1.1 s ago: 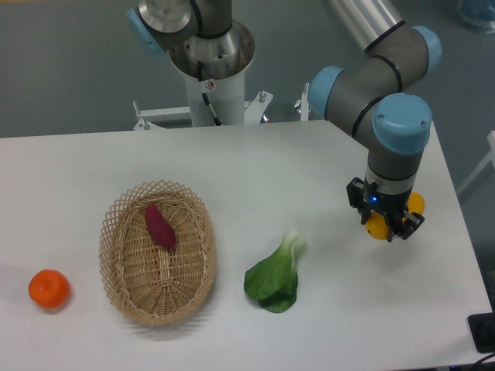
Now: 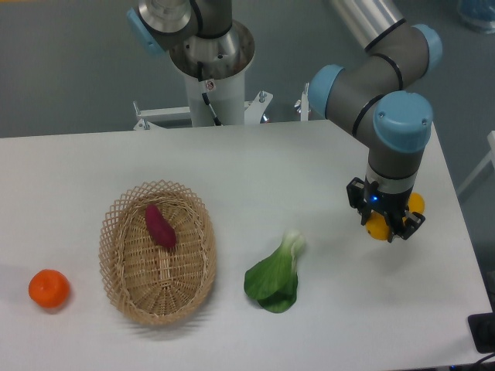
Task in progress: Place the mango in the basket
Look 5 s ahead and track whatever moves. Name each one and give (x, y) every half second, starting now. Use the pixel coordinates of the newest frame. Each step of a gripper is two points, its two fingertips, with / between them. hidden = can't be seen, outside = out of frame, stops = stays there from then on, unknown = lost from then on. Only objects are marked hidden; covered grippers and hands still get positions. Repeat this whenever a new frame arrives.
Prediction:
yellow mango: (395, 216) (365, 224) (336, 231) (275, 247) (214, 264) (181, 276) (170, 280) (164, 284) stops
gripper: (388, 237)/(366, 223) (374, 242)/(353, 227) (327, 250)/(307, 234) (259, 278)/(241, 260) (198, 283)/(184, 264) (159, 294)/(151, 273) (149, 296)/(140, 273) (140, 299)/(123, 267) (201, 287)/(170, 262) (297, 275)/(260, 254) (359, 250)/(322, 225)

